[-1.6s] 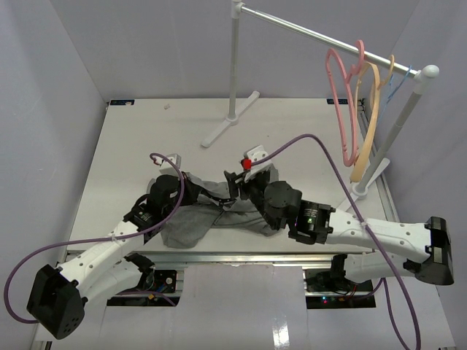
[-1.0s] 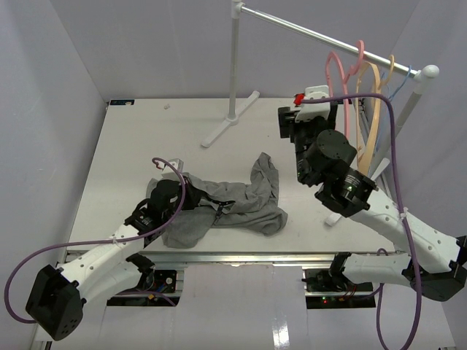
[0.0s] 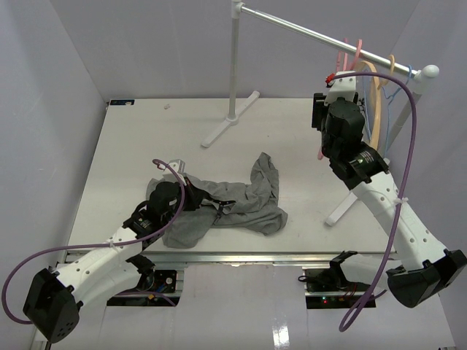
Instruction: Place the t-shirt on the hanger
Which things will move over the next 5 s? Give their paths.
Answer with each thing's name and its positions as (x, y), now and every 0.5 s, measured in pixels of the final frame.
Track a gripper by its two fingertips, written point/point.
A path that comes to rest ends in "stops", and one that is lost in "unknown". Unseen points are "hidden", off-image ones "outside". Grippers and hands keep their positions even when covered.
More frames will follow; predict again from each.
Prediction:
pink plastic hanger: (339, 100) (337, 97) (335, 95) (331, 90) (321, 90) (297, 118) (271, 159) (254, 188) (251, 195) (250, 195) (247, 195)
beige hanger: (370, 118) (368, 118) (365, 117) (361, 116) (361, 116) (364, 117) (369, 118) stops
robot's left gripper: (205, 192)/(205, 192) (205, 191)/(205, 191) (205, 191)/(205, 191) (204, 191)/(204, 191) (204, 191)/(204, 191) (202, 188)/(202, 188) (192, 174)/(192, 174) (192, 167)/(192, 167) (191, 164)/(191, 164) (191, 162)/(191, 162) (195, 162)/(195, 162)
robot's right gripper: (323, 106)/(341, 106) (330, 107)/(337, 107) (336, 104)/(338, 104) (332, 99)/(333, 99) (327, 93)/(328, 92) (295, 130)/(296, 130) (275, 186)/(275, 185) (264, 203)/(265, 202) stops

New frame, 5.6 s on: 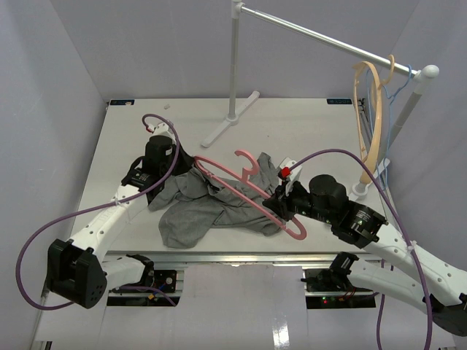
gray t-shirt: (215, 201) (215, 201) (215, 201) (215, 201) (215, 201) (215, 201) (215, 201) (215, 201) (216, 199) (215, 192) (223, 176)
pink plastic hanger: (250, 192) (252, 193) (257, 194) (257, 195) (256, 197) (259, 195) (256, 194) (250, 193) (237, 182) (225, 168) (243, 160)
beige hanger: (370, 119) (369, 119) (367, 118) (365, 117) (361, 115) (357, 112) (357, 110) (357, 109) (358, 107) stops
blue wire hanger: (382, 125) (382, 124) (379, 123) (374, 121) (371, 119) (369, 119) (369, 119) (371, 119) (372, 119) (374, 119) (377, 118)
robot's left gripper: (193, 160)/(193, 160) (198, 157)/(198, 157) (197, 161)/(197, 161) (195, 160)/(195, 160) (195, 155)/(195, 155) (193, 155)/(193, 155) (194, 155)/(194, 155) (202, 154)/(202, 154) (211, 148)/(211, 148) (221, 159)/(221, 159) (201, 155)/(211, 168)
robot's right gripper: (263, 202)/(263, 201) (264, 204)/(265, 203) (270, 206)/(270, 205) (271, 208)/(272, 207) (271, 208)/(272, 207) (275, 206)/(276, 205) (273, 206)/(274, 205) (264, 205)/(265, 204) (249, 192)/(250, 192) (236, 176)/(236, 175) (254, 175)/(255, 174)

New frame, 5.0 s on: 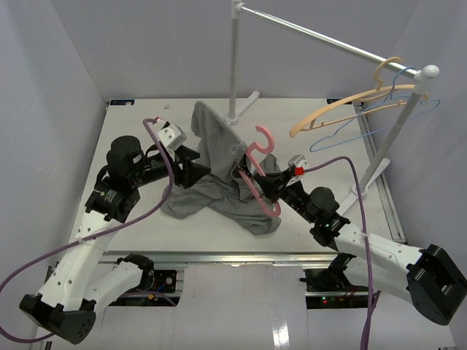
gray t-shirt: (223, 176) (223, 192) (224, 196) (224, 198) (223, 198) (223, 201) (223, 201) (217, 204) stops
pink plastic hanger: (243, 160) (241, 188) (237, 197) (235, 202) (235, 199) (234, 203) (234, 206) (231, 209) (230, 208) (228, 209) (225, 208)
robot's left gripper: (201, 155)/(211, 168) (208, 134)/(214, 157) (228, 170)/(227, 191) (223, 188)/(223, 200) (221, 185)/(222, 197) (221, 190)/(223, 206) (223, 199)/(225, 209) (219, 191)/(221, 218) (219, 200)/(220, 211) (221, 209)/(221, 209) (220, 208)/(220, 209)
robot's right gripper: (254, 175)/(255, 174) (253, 198)/(254, 197) (250, 205)/(251, 204) (249, 210)/(250, 209) (248, 206)/(249, 204) (249, 210)/(250, 209) (251, 213)/(251, 212) (251, 215)/(251, 214) (250, 214)/(250, 213) (250, 213)/(250, 212) (250, 212)/(251, 208)

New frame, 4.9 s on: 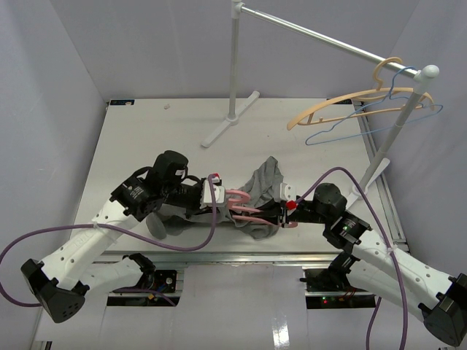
gray t-shirt: (219, 206) (216, 206) (213, 206) (214, 209) (214, 209) (214, 209) (217, 209) (219, 208) (225, 213) (234, 220) (239, 218)
pink plastic hanger: (227, 210) (215, 193) (208, 189) (207, 192) (207, 192) (207, 192) (208, 198) (213, 197) (225, 198) (235, 201) (240, 195)
robot's left gripper: (220, 209)/(220, 209) (212, 194)/(212, 194) (204, 188)/(204, 188) (202, 195)/(203, 195) (204, 196)/(204, 196) (204, 195)/(204, 195) (204, 204)/(204, 204) (206, 201)/(206, 201) (225, 203)/(225, 204) (229, 209)/(229, 209) (230, 209)/(230, 209)
robot's right gripper: (250, 212)/(250, 211) (262, 189)/(272, 174) (264, 183)/(275, 175) (248, 187)/(258, 181) (235, 195)/(245, 190) (237, 195)/(238, 194) (273, 163)/(273, 163) (278, 158)/(278, 158) (240, 182)/(243, 176) (237, 201)/(239, 185) (222, 188)/(222, 182)

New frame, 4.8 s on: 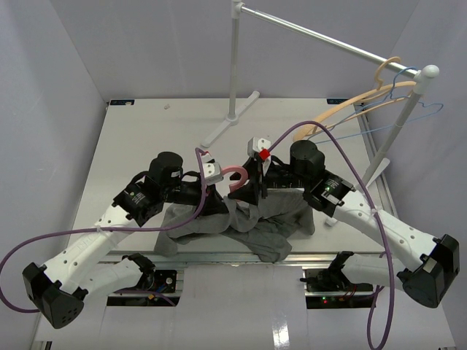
gray t-shirt: (236, 220) (242, 216) (248, 212) (253, 209) (255, 209) (257, 209) (256, 211) (255, 210) (254, 209) (251, 213) (248, 216)
pink plastic hanger: (236, 200) (244, 190) (252, 181) (260, 173) (265, 174) (269, 176) (271, 180) (267, 172) (261, 167) (255, 175) (251, 180)
robot's left gripper: (229, 209)/(229, 209) (228, 203)/(228, 203) (210, 174)/(217, 185) (181, 163)/(193, 173) (180, 160)/(193, 167) (180, 150)/(180, 150) (170, 147)/(170, 147) (176, 146)/(193, 156) (205, 145)/(216, 164) (220, 165)/(224, 176) (228, 182)/(228, 184)
robot's right gripper: (227, 194)/(229, 178) (220, 184)/(220, 183) (233, 174)/(233, 173) (247, 149)/(248, 148) (254, 153)/(255, 152) (257, 155)/(257, 154) (260, 165)/(260, 164) (265, 153)/(265, 152) (237, 147)/(237, 146) (230, 160)/(230, 159) (235, 168)/(235, 167)

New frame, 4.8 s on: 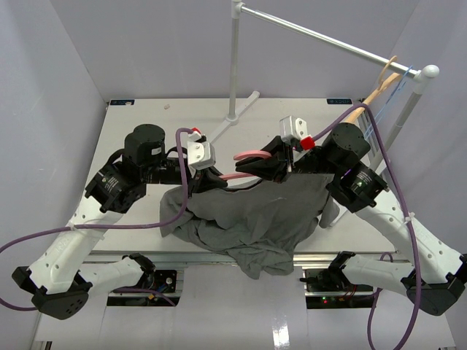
gray t-shirt: (249, 216) (246, 216) (244, 217) (239, 214) (233, 212) (228, 209) (224, 207) (222, 206) (221, 206) (222, 212) (223, 221)
pink plastic hanger: (252, 180) (249, 181) (246, 182) (239, 176) (230, 173) (222, 171) (215, 169) (211, 168) (209, 169) (212, 178) (215, 192)
robot's left gripper: (228, 182)/(228, 182) (231, 177)/(232, 184) (234, 183)/(234, 183) (230, 177)/(230, 177) (219, 173)/(219, 173) (209, 171)/(209, 171) (207, 171)/(207, 171) (200, 172)/(200, 172) (200, 173)/(200, 173) (204, 179)/(204, 179) (205, 193)/(205, 193)
robot's right gripper: (235, 167)/(235, 165) (233, 173)/(233, 172) (231, 170)/(231, 169) (238, 166)/(243, 148) (268, 148)/(280, 141) (274, 146)/(285, 142) (274, 149)/(280, 147) (284, 139)/(284, 139) (276, 143)/(281, 142) (281, 173)/(298, 144) (259, 190)/(264, 162)

